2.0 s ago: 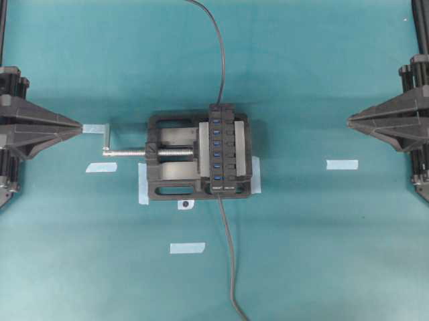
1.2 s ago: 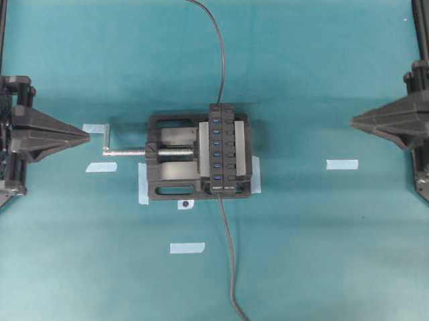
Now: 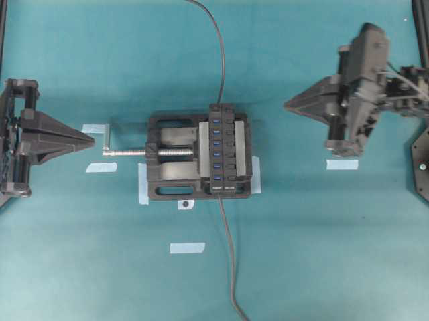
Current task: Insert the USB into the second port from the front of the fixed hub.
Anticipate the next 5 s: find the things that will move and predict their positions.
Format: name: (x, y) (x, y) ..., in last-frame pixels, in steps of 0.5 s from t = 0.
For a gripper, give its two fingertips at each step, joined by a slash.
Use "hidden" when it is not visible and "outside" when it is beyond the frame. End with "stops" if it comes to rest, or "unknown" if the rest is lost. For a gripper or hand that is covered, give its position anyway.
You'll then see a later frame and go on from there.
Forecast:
right gripper: (284, 108)/(284, 104) (261, 100)/(261, 97) (243, 103)/(243, 100) (232, 105)/(232, 102) (229, 108)/(232, 99) (225, 112)/(232, 96) (221, 120)/(229, 90) (211, 124)/(216, 92) (210, 115)/(213, 101) (210, 112)/(211, 105) (210, 113)/(211, 107)

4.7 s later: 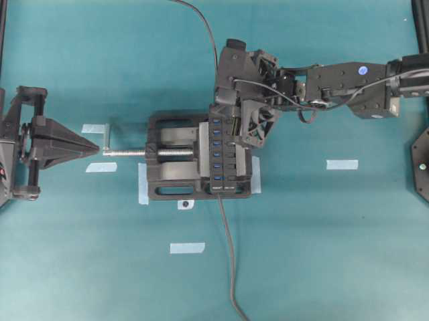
black USB plug with cable: (217, 107) (216, 110) (216, 113) (216, 116) (216, 121) (217, 132) (217, 140) (218, 151) (219, 160) stops
right gripper: (210, 112)/(211, 105) (210, 115)/(210, 109) (210, 118)/(210, 113) (209, 121)/(209, 116) (209, 127)/(209, 122) (210, 138)/(210, 133) (210, 146)/(210, 141) (212, 157)/(212, 152) (213, 165)/(213, 160) stops

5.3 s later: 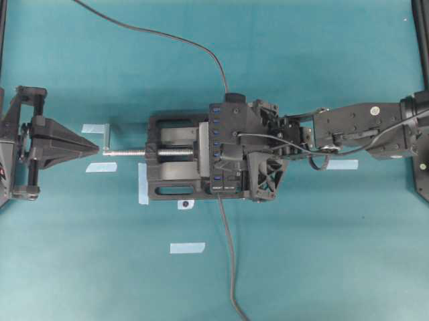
right gripper: (214, 168)/(214, 163) (212, 167)/(212, 162) (212, 167)/(212, 162) (212, 167)/(212, 162) (214, 168)/(214, 163) (214, 168)/(214, 163) (212, 169)/(212, 164) (212, 169)/(212, 164) (212, 170)/(212, 163) (212, 175)/(212, 158) (211, 181)/(211, 154)

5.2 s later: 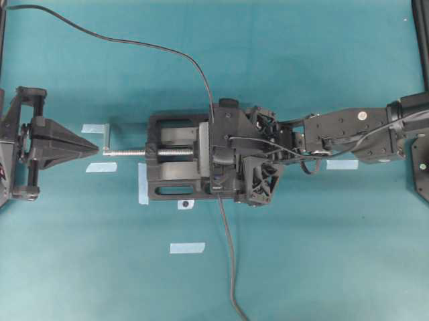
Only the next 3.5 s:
right gripper: (211, 183)/(211, 152) (217, 179)/(218, 147) (224, 175)/(226, 144) (228, 174)/(230, 143) (231, 174)/(234, 142) (235, 174)/(237, 142) stops

